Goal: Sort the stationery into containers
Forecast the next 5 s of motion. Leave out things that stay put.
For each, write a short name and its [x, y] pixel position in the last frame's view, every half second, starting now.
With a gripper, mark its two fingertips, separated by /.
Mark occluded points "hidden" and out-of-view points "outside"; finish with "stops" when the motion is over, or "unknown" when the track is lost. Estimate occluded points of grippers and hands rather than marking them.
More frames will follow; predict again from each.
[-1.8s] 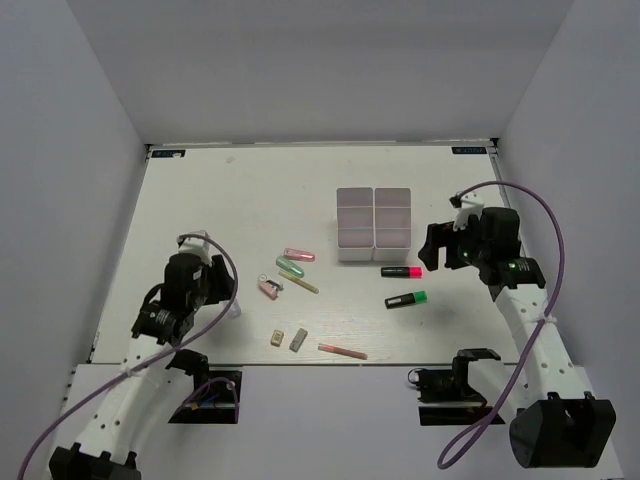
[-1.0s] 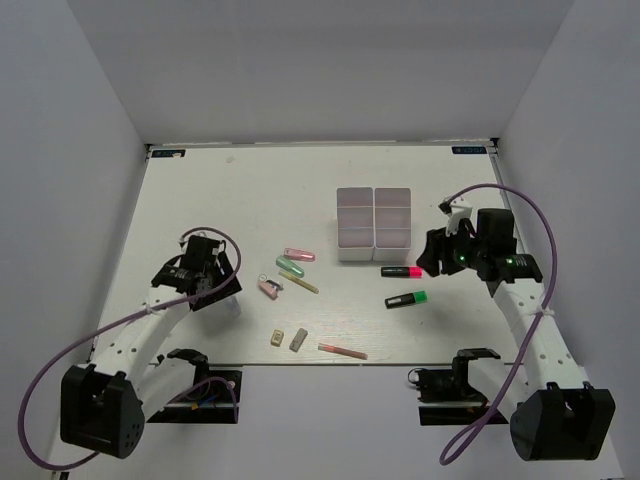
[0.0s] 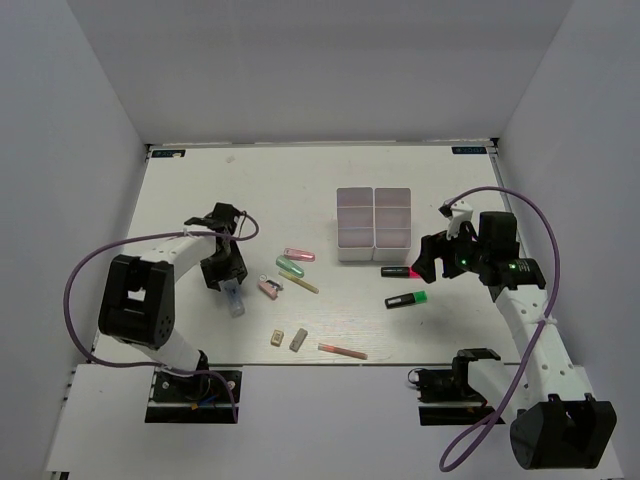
clear bottle with blue cap: [233, 298] [234, 299] [272, 252] [332, 198] [359, 166] [361, 167] [361, 174] [361, 178] [359, 182] hidden [352, 200]
robot's left gripper: [220, 289]/[238, 282] [227, 294]/[238, 290] [252, 262]/[264, 259] [340, 198]/[349, 202] [362, 166]/[368, 174] [364, 166]/[369, 174] [364, 171]/[369, 179] [363, 179]/[368, 186] [361, 183]/[366, 191] [358, 184]/[366, 195] [357, 180]/[361, 185]
robot's right gripper: [413, 266]/[439, 256] [414, 266]/[440, 255] [425, 261]/[425, 261] [415, 268]/[418, 266] [406, 276]/[406, 276] [407, 276]/[407, 276] [406, 276]/[406, 276] [407, 276]/[407, 276] [407, 276]/[407, 276] [406, 278]/[406, 277] [402, 287]/[413, 269]

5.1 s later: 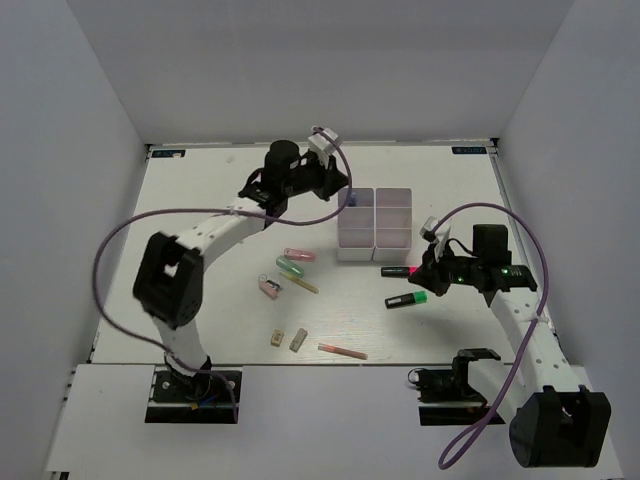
black highlighter with pink cap: [401, 272] [401, 272] [401, 272] [401, 272] [401, 272] [401, 272] [409, 280] [425, 260] [423, 221] [402, 208] [398, 208]
robot's left gripper: [350, 181]/[350, 181] [243, 279]/[272, 281] [236, 287]/[265, 289] stops
robot's right gripper: [408, 278]/[408, 278] [414, 296]/[417, 272] [426, 283]/[426, 262] [422, 287]/[423, 267] [419, 276]/[420, 257] [414, 277]/[413, 264] [416, 277]/[416, 271] [443, 273]/[441, 265] [441, 219]/[441, 211] [423, 195]/[422, 188] [420, 191]/[418, 184]

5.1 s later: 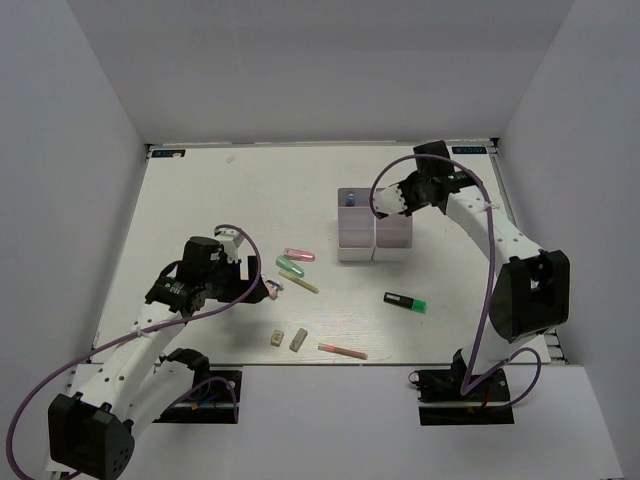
black highlighter with green cap: [405, 302] [405, 302] [405, 302] [405, 302] [405, 302] [405, 300] [404, 292] [407, 261] hidden hidden hidden
robot's right gripper: [417, 191]/[414, 184] [411, 195]/[407, 185] [403, 265]/[410, 241] [414, 329]/[421, 313] [414, 315]/[421, 294] [415, 313]/[415, 289] [414, 301]/[413, 294] [420, 245]/[420, 236] [423, 187]/[423, 178] [418, 187]/[417, 179] [416, 190]/[415, 182]

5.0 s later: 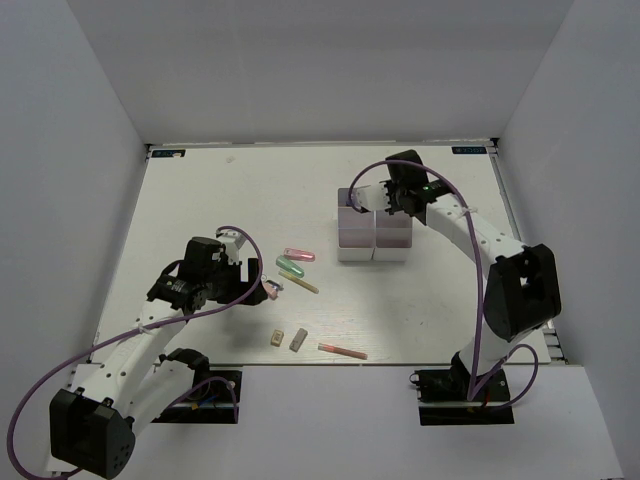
small pink stapler: [269, 288] [269, 288] [269, 288] [269, 288] [269, 288] [266, 290] [279, 263] [325, 222] [360, 213] [360, 217] hidden
robot's left gripper: [238, 292]/[266, 295] [238, 292]/[266, 295] [254, 294]/[254, 294] [249, 276]/[276, 267] [251, 294]/[272, 277] [259, 294]/[271, 283] [272, 270]/[283, 263] [322, 224]/[332, 216] [349, 215]/[359, 207] [351, 211]/[362, 204] [364, 200]/[377, 200]
robot's right gripper: [417, 189]/[415, 181] [416, 201]/[412, 181] [410, 187]/[411, 183] [393, 272]/[403, 264] [393, 275]/[405, 266] [393, 274]/[405, 265] [400, 271]/[400, 271] [404, 267]/[408, 265] stops

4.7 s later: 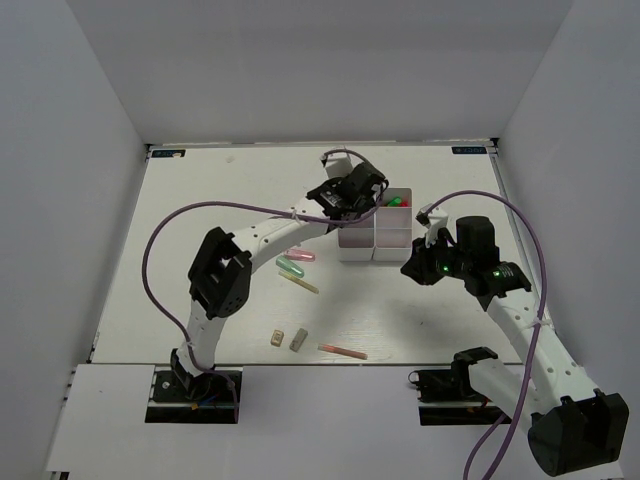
robot's left gripper: [354, 203]/[365, 198] [367, 199]/[380, 200] [356, 194]/[369, 195] [352, 201]/[365, 201] [351, 203]/[364, 203] [348, 205]/[361, 205] [345, 203]/[358, 203] [343, 206]/[357, 206] [346, 209]/[351, 209] [303, 225]/[336, 219] [197, 296]/[227, 279]
robot's right gripper: [402, 269]/[405, 267] [401, 269]/[404, 267] [401, 269]/[404, 267] [401, 269]/[404, 267] [400, 269]/[404, 267] [400, 269]/[404, 267] [400, 269]/[404, 267] [400, 270]/[403, 267] [399, 270]/[403, 267] [400, 271]/[400, 271] [336, 248]/[338, 233]

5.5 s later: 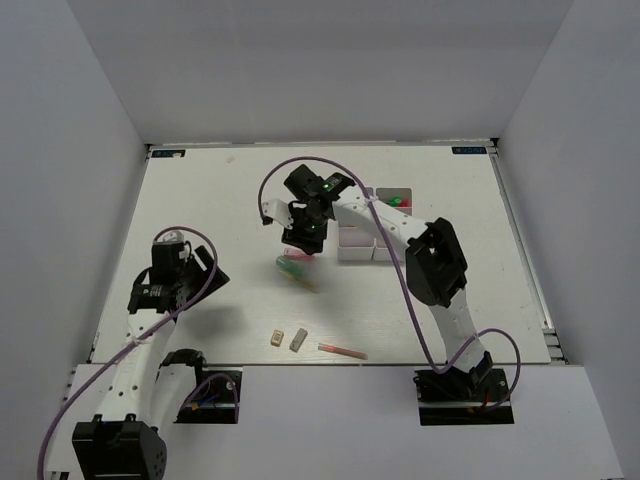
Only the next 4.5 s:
translucent pink case: [299, 255] [298, 255] [297, 252] [284, 211] [274, 180] stops
translucent green case: [290, 267] [290, 267] [290, 267] [290, 267] [290, 267] [290, 267] [290, 267] [290, 267] [291, 268] [311, 269]
robot's right gripper: [309, 253]/[310, 238] [305, 260]/[307, 243] [301, 258]/[303, 248] [307, 252]/[307, 252] [303, 248]/[305, 238] [286, 265]/[291, 254] [276, 267]/[282, 255] [280, 265]/[286, 254] [281, 269]/[285, 263] [301, 270]/[304, 264]

